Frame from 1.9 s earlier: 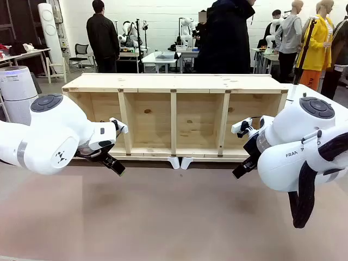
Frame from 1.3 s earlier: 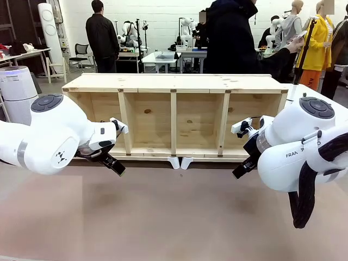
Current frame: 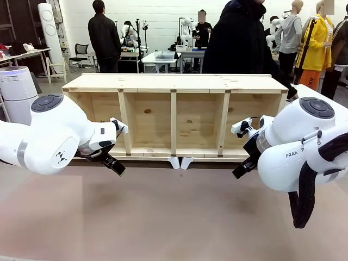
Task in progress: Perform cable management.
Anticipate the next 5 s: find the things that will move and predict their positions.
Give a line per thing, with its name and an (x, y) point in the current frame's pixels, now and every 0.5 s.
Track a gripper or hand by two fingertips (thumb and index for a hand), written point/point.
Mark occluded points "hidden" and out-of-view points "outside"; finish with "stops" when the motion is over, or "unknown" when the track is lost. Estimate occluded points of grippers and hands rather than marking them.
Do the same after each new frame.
human hand: (292, 100)/(297, 101) outside outside outside (289, 59)/(293, 63) outside outside outside outside outside outside
robot's left gripper: (122, 173)/(106, 162) (120, 168)/(104, 157) (109, 142)/(91, 130) (91, 118)/(70, 106) (81, 112)/(58, 101) stops
robot's right gripper: (253, 165)/(236, 176) (256, 159)/(238, 170) (272, 133)/(252, 145) (297, 111)/(273, 123) (304, 107)/(278, 118) stops

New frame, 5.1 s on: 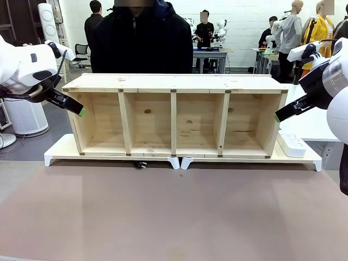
black power cord with plug: (140, 164) (139, 169) (138, 175) (136, 180) (134, 184) (131, 188) stops
robot's right gripper: (304, 107)/(278, 118) (304, 107)/(278, 118) (304, 107)/(278, 118) (304, 107)/(278, 118) (304, 107)/(278, 118) (304, 107)/(278, 118) (304, 107)/(278, 118) (301, 106)/(275, 117) (253, 107)/(232, 121) (207, 119)/(191, 135) (173, 133)/(160, 151)

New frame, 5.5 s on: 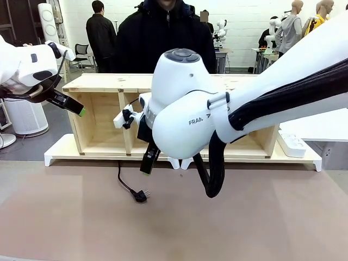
robot's right gripper: (156, 153)/(145, 174) (147, 167)/(138, 189) (147, 163)/(132, 183) (141, 178)/(124, 197) (140, 179)/(123, 197) (141, 179)/(124, 196) (143, 182)/(126, 199) (142, 184)/(125, 201) (142, 188)/(125, 204) stops

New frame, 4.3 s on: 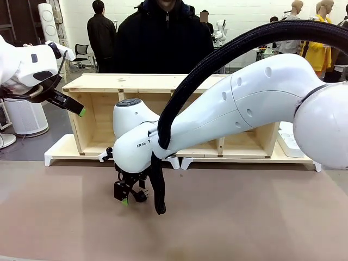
black power cord with plug: (131, 189) (131, 189) (131, 189) (131, 189) (131, 189) (130, 190) (129, 189) (129, 189) (132, 187) (146, 187) (164, 185)
robot's right gripper: (142, 188)/(125, 204) (142, 189)/(125, 204) (140, 190)/(126, 203) (137, 194)/(129, 202) (136, 193)/(129, 200) (134, 195)/(131, 198) (133, 195)/(131, 198) (134, 195)/(131, 198) (134, 195)/(132, 197) (154, 194)/(151, 196) (170, 194)/(167, 196)

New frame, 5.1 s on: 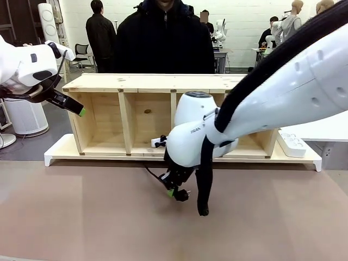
black power cord with plug: (167, 184) (188, 181) (193, 185) (189, 176) (188, 172) (189, 173) (200, 169) (219, 155) (237, 153) (252, 154) (259, 156)
robot's right gripper: (175, 193)/(172, 194) (197, 192)/(193, 193) (205, 197)/(201, 199) (201, 187)/(196, 188) (199, 179)/(194, 181) (200, 180)/(195, 181) (215, 181)/(210, 182) (248, 164)/(243, 164) (285, 153)/(279, 152) (317, 157)/(311, 155) (345, 156)/(339, 155)

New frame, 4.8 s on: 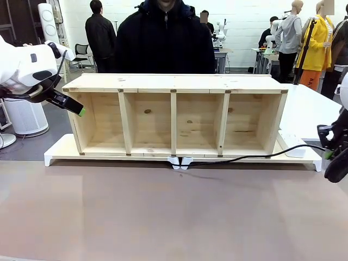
black power cord with plug: (259, 156) (258, 156) (257, 157) (255, 154) (252, 143) (252, 146) (255, 151) (254, 155) (253, 156) (252, 158) (251, 160)
robot's right gripper: (336, 159)/(329, 157) (346, 150)/(340, 149) (344, 149)/(338, 148) (340, 146)/(334, 144) (328, 122)/(323, 121) (323, 118)/(318, 118) (311, 111)/(307, 111) (310, 108)/(305, 108) stops

